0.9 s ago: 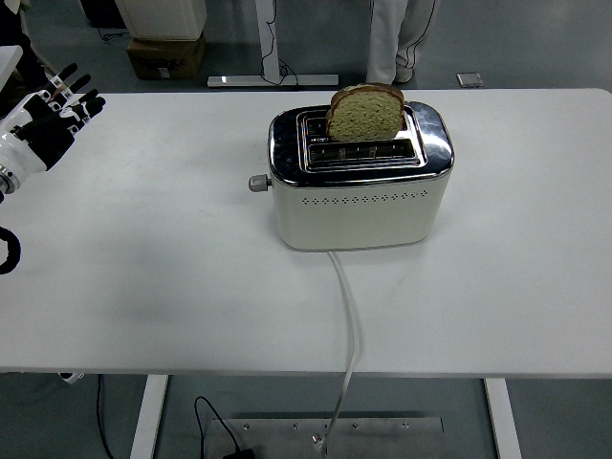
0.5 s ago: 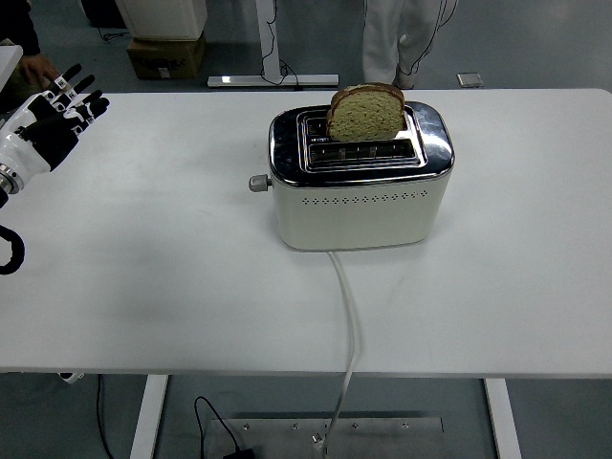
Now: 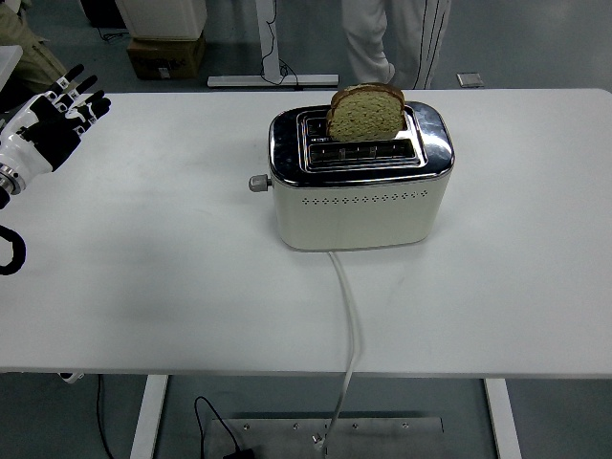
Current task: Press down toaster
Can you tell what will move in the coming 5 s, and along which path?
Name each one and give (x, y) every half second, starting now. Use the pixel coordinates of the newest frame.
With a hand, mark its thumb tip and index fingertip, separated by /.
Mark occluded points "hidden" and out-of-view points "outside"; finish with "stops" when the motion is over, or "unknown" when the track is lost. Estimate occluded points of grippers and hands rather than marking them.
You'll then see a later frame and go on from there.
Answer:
slice of bread: (365, 118) (365, 118) (365, 118) (365, 118) (365, 118) (365, 118) (365, 118) (365, 118) (365, 118) (366, 122) (366, 132)
black and white robot hand: (109, 101)/(82, 67) (110, 105)/(83, 70) (107, 93)/(81, 55) (120, 77)/(100, 22) (144, 167)/(166, 90) (163, 226)/(204, 145) (188, 248)/(233, 173) (198, 251)/(242, 177) (208, 251)/(252, 177) (211, 256)/(253, 183) (217, 262)/(255, 189)

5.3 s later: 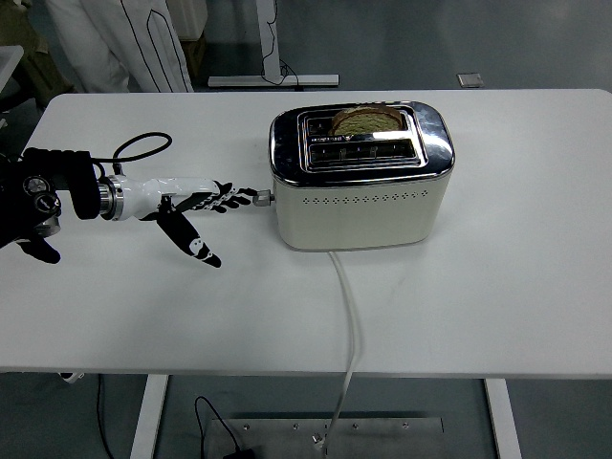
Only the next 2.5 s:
toaster lever: (262, 198) (261, 193) (260, 186) stops
slice of bread: (365, 138) (365, 130) (365, 121) stops
black and white robot hand: (220, 265)/(256, 193) (215, 269)/(250, 198) (210, 273)/(243, 204) (152, 197)/(171, 122) (155, 65)/(151, 2) (82, 63)/(50, 15)

